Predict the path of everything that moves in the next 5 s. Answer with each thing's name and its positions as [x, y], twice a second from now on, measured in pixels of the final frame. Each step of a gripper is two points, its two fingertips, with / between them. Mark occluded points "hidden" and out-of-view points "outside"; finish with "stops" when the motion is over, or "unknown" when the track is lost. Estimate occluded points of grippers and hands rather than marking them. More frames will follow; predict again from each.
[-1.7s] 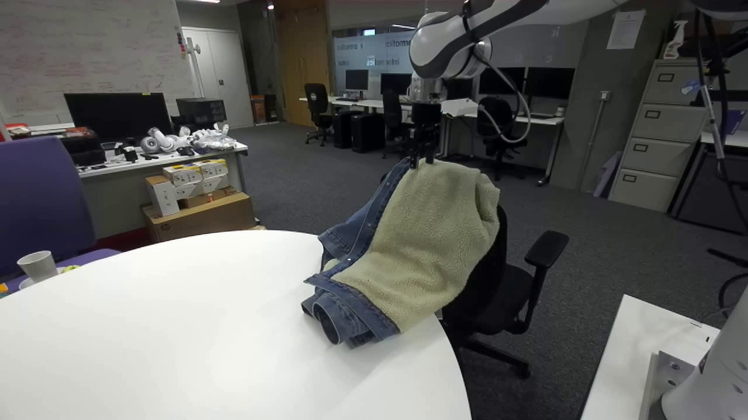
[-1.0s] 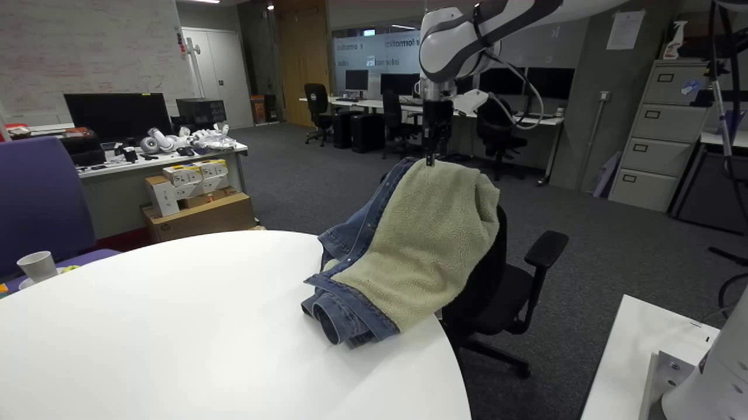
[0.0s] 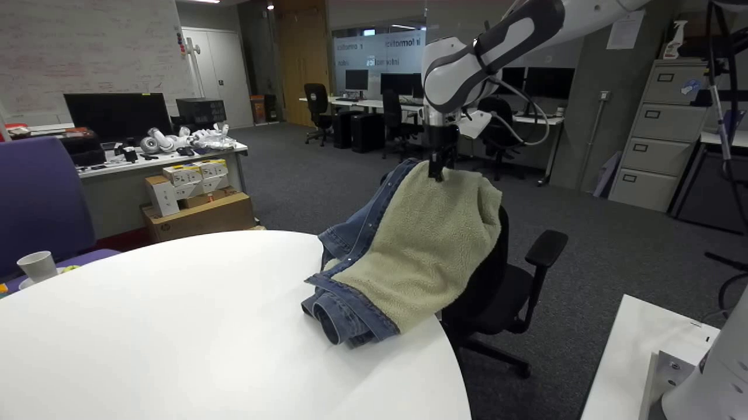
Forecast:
gripper: [450, 175]/[439, 189] [448, 171]/[435, 180] [450, 174]/[436, 181] [452, 177]/[439, 185] [454, 183]/[443, 194] [452, 182]/[443, 193] [449, 183]/[444, 190] [450, 186]/[447, 190] [461, 178]/[451, 190] [468, 164]/[455, 181] [473, 168]/[460, 185]

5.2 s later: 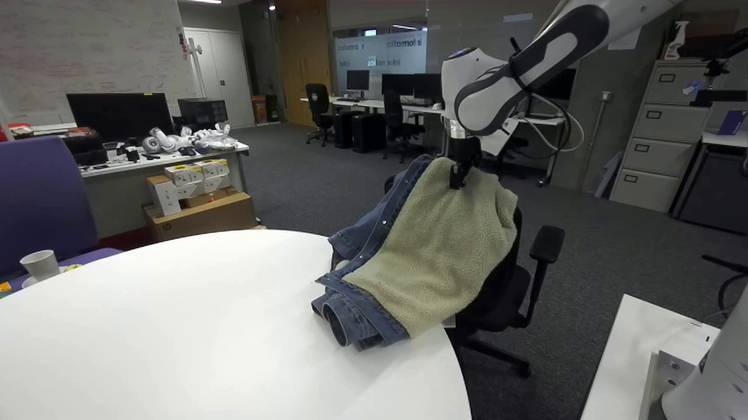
gripper: [473, 178]/[461, 195] [472, 178]/[459, 195] [471, 176]/[457, 187] [468, 177]/[455, 183] [468, 183]/[455, 189] [467, 182]/[455, 190] [462, 180]/[451, 196] [463, 181]/[452, 198] [463, 182]/[456, 193] [468, 184]/[465, 187] [476, 185]/[476, 185]

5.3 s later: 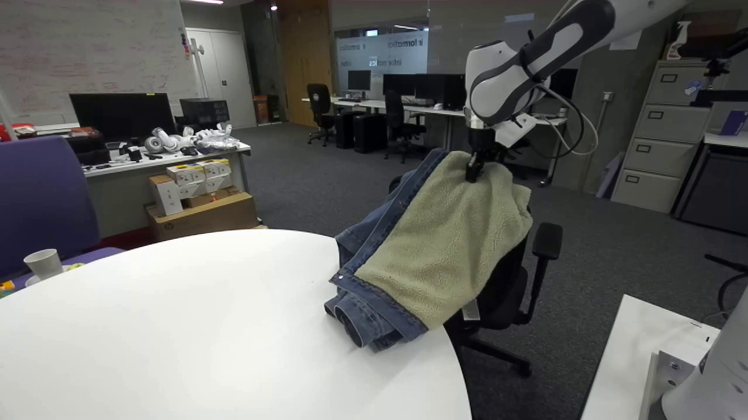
fleece-lined denim jacket: [432, 247] [443, 244] [443, 235] [443, 226] [442, 219] [447, 221] [443, 229] [439, 234] stops
gripper: [481, 184]/[481, 184] [490, 180]/[490, 180] [490, 173]/[490, 173] [477, 157]/[477, 157] [483, 147]/[483, 147] [498, 149]/[498, 149] [494, 183]/[487, 186] [495, 171]/[478, 179] [484, 134]/[464, 143] [437, 142]/[419, 151] [414, 223]/[402, 238]

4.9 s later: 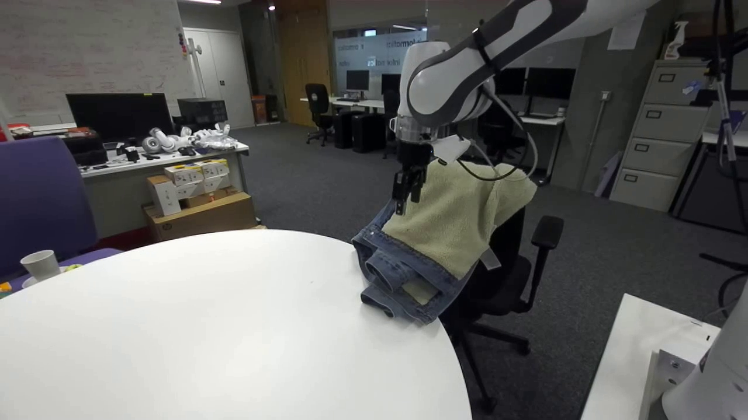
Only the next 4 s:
fleece-lined denim jacket: [439, 234] [441, 234] [449, 233] [458, 233] [468, 231] [469, 230] [460, 230] [454, 229] [453, 229]
gripper: [413, 202]/[399, 215] [432, 255]/[421, 271] [451, 246]/[440, 261] [466, 236]/[453, 252] [481, 233]/[467, 250] [471, 231]/[458, 248] [438, 210]/[425, 226] [427, 184]/[412, 200] [478, 230]/[469, 254]

